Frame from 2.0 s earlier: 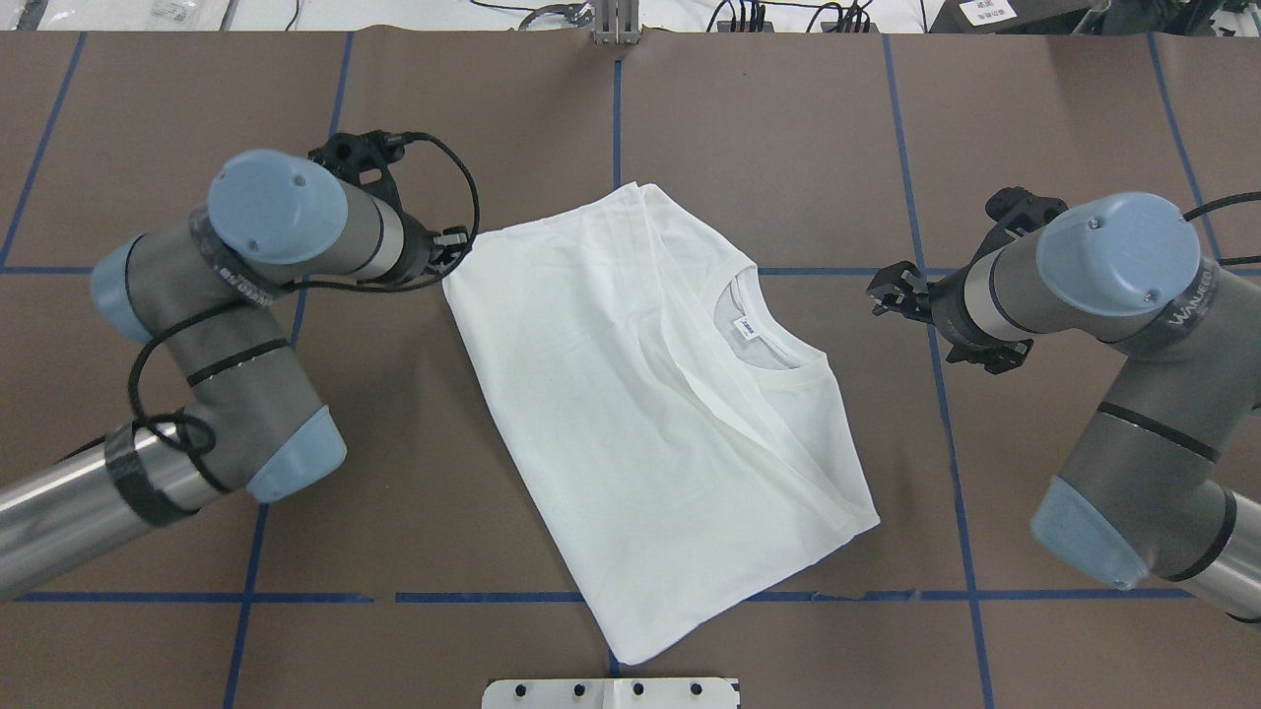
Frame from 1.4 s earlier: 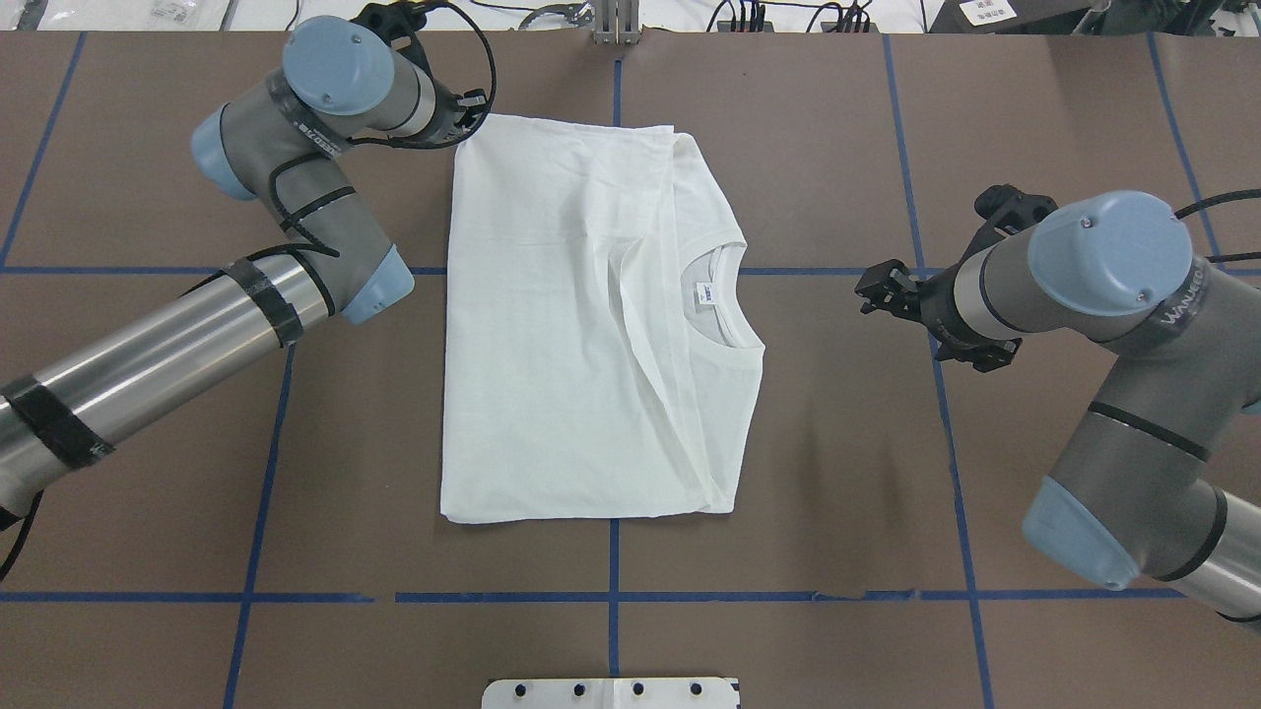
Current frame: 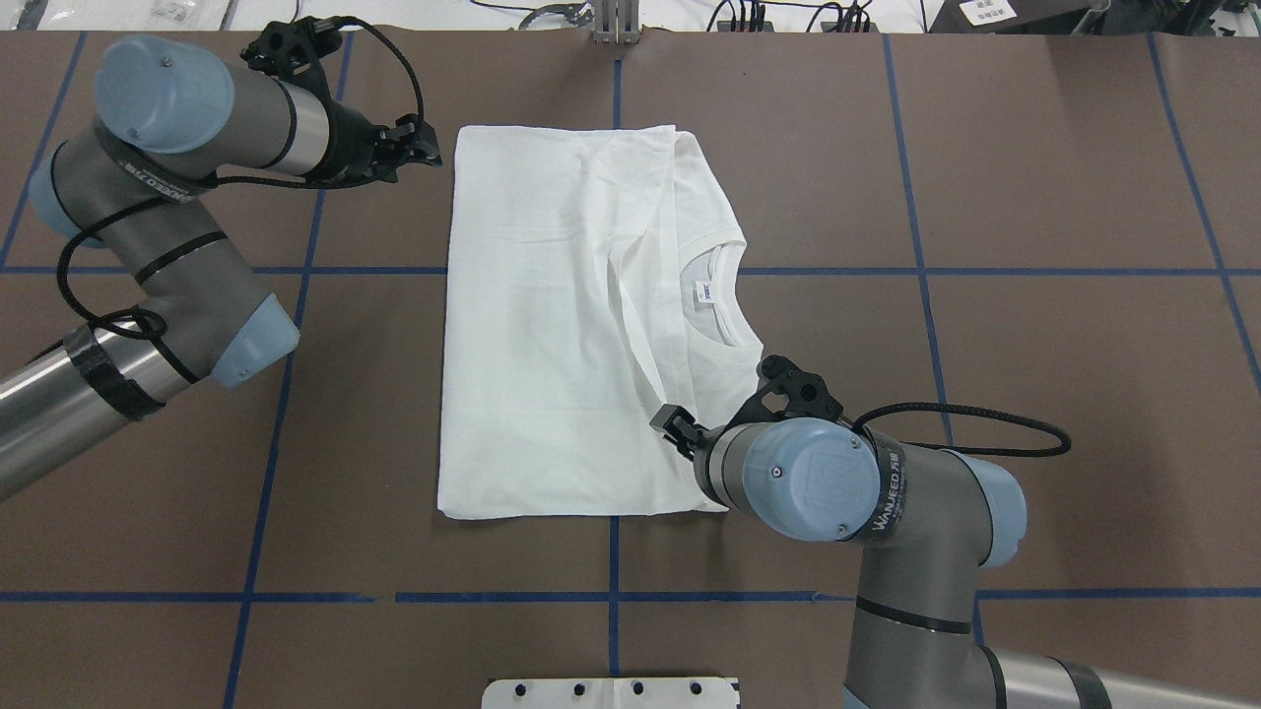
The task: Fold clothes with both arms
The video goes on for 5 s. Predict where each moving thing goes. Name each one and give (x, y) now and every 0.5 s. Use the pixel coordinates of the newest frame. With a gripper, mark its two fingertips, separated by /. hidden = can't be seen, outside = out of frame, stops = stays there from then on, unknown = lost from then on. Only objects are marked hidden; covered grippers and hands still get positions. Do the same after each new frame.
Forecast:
white T-shirt: (593, 325) (593, 325) (593, 325) (593, 325) (593, 326) (599, 337) (601, 341) (601, 341) (601, 341) (602, 342) (608, 369)
robot's left gripper: (398, 173)/(439, 158) (397, 173)/(439, 158) (397, 170)/(439, 155) (379, 180)/(421, 164) (388, 198)/(431, 178) (465, 410)/(508, 384) (452, 535)/(503, 505) (441, 523)/(490, 494) (444, 522)/(479, 501) (454, 519)/(468, 511) (477, 519)/(480, 518)
robot's right gripper: (674, 435)/(733, 484) (684, 459)/(743, 506) (686, 471)/(742, 514) (700, 484)/(722, 501) (704, 488)/(708, 491) (711, 500)/(715, 504) stops

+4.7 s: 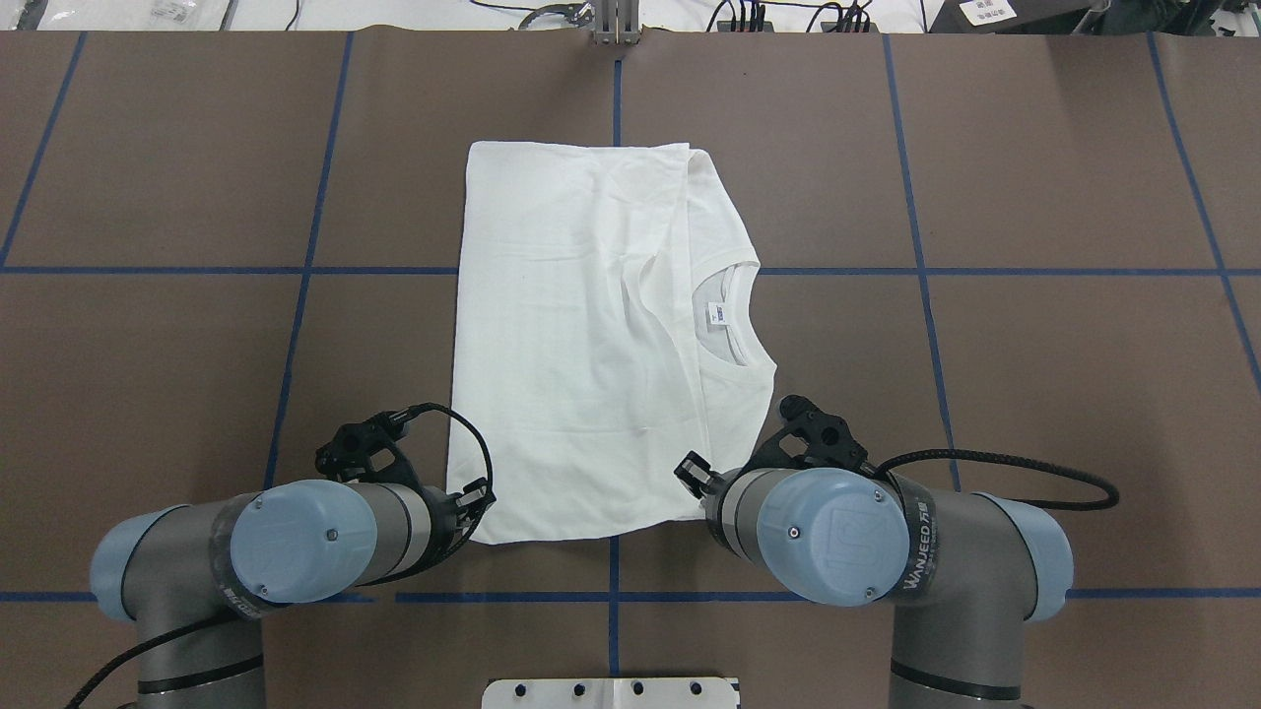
white T-shirt: (603, 343) (613, 394) (621, 435) (621, 396) (613, 353) (601, 327) stops
robot's left gripper: (466, 516)/(469, 515) (493, 546)/(496, 544) (511, 599)/(513, 597) (493, 413)/(495, 412) (472, 278)/(475, 277) (446, 229)/(454, 225) (384, 194)/(439, 175) (266, 216)/(327, 222) (30, 208)/(99, 245) outside outside
robot's right gripper: (712, 498)/(716, 502) (727, 539)/(732, 543) (755, 587)/(759, 592) (724, 395)/(728, 399) (714, 276)/(718, 280) (708, 207)/(719, 215) (798, 131)/(857, 164) (996, 164)/(1067, 183) (1245, 222)/outside outside outside

